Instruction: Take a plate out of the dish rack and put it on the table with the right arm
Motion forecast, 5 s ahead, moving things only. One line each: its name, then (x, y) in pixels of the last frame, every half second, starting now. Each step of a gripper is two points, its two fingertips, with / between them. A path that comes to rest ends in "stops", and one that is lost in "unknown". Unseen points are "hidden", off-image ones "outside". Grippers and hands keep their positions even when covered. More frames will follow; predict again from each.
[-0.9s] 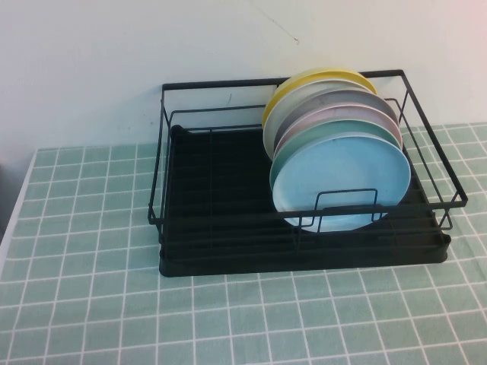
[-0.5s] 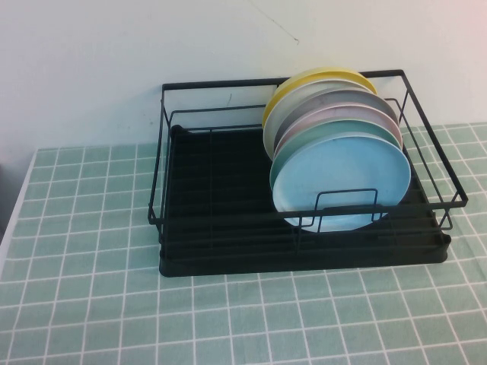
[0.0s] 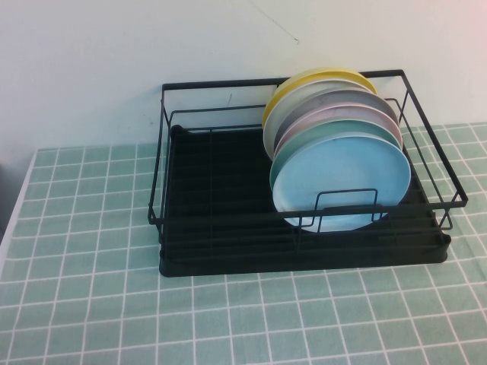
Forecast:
light blue plate: (342, 182) (342, 182) (342, 182) (342, 182) (342, 182) (342, 182) (342, 180) (342, 178) (323, 126) (343, 161) (384, 291)
robot's right gripper: outside outside outside outside outside (420, 162)/(423, 153) (385, 167)/(398, 141) (394, 150)/(396, 147) (391, 48)/(391, 47) (410, 159)/(411, 159) (441, 249)/(441, 249)

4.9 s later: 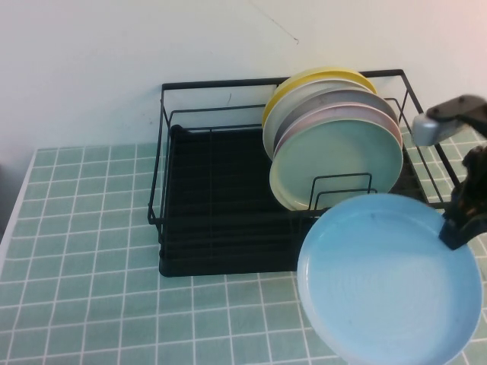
light blue plate: (390, 281) (358, 328) (347, 328) stops
robot's right gripper: (448, 236)/(449, 235) (406, 293)/(407, 293) (396, 290)/(404, 286) (423, 224)/(431, 218) outside outside outside outside outside stops

